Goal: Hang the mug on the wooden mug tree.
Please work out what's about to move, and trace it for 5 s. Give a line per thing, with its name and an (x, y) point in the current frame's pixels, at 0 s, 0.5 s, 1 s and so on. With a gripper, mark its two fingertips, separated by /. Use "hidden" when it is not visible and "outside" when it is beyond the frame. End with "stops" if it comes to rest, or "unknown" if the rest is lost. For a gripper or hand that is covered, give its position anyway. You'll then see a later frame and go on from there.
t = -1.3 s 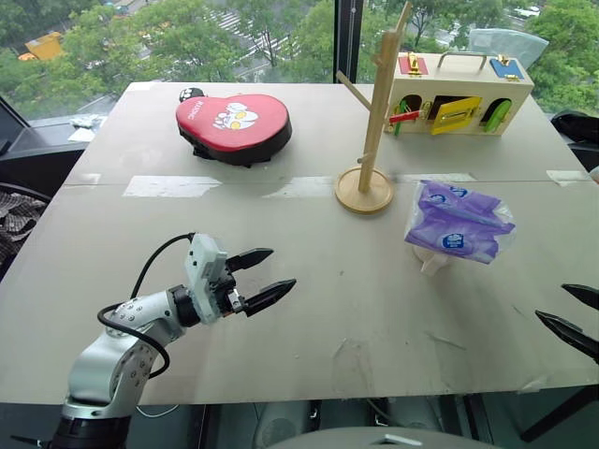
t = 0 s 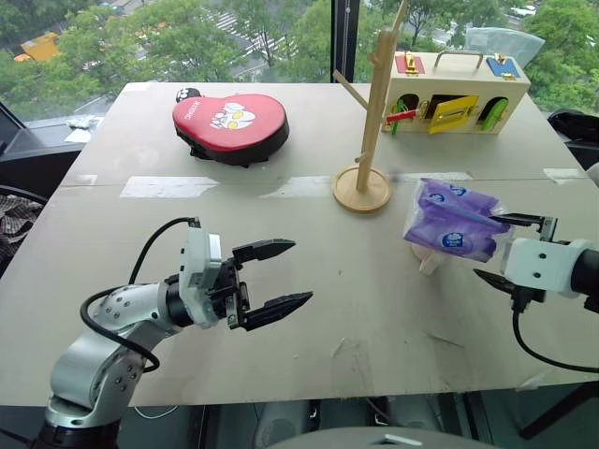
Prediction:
purple tissue pack: (459, 221) (462, 212) (523, 200) (545, 216) (538, 217) (533, 218) (533, 218) (526, 214) stops
pale pink mug: (440, 231) (440, 231) (440, 231) (440, 231) (440, 231) (440, 231) (443, 229) (446, 229) (449, 214) (451, 199) (441, 146)
left gripper: (297, 243)/(314, 293) (297, 243)/(313, 294) (313, 221)/(326, 277) (327, 212)/(341, 269) (320, 225)/(334, 278) (312, 237)/(326, 287) (307, 244)/(320, 294) (308, 245)/(320, 295) (300, 236)/(317, 283) (293, 227)/(314, 271) (250, 204)/(284, 241)
right gripper: (489, 217)/(473, 269) (469, 215)/(453, 246) (522, 211)/(509, 224) (526, 231)/(514, 240) (472, 246)/(454, 257) (430, 255)/(404, 268) (440, 243)/(426, 250) (462, 251)/(456, 254) (475, 224)/(469, 229) (487, 197)/(482, 203) (477, 129)/(474, 136)

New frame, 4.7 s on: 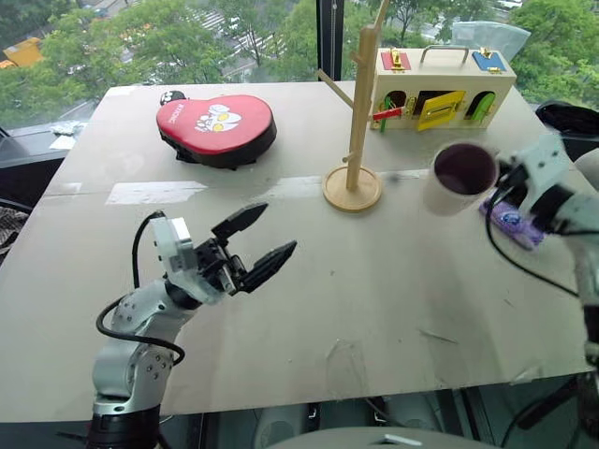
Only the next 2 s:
pale pink mug: (461, 178) (423, 138) (380, 146) (382, 150) (382, 152)
left gripper: (269, 204)/(297, 241) (244, 207)/(279, 243) (241, 221)/(275, 256) (243, 230)/(277, 259) (241, 249)/(272, 274)
right gripper: (499, 168)/(494, 175) (457, 116)/(454, 123) (415, 129)/(411, 137) (462, 193)/(452, 209) (495, 244)/(479, 264)

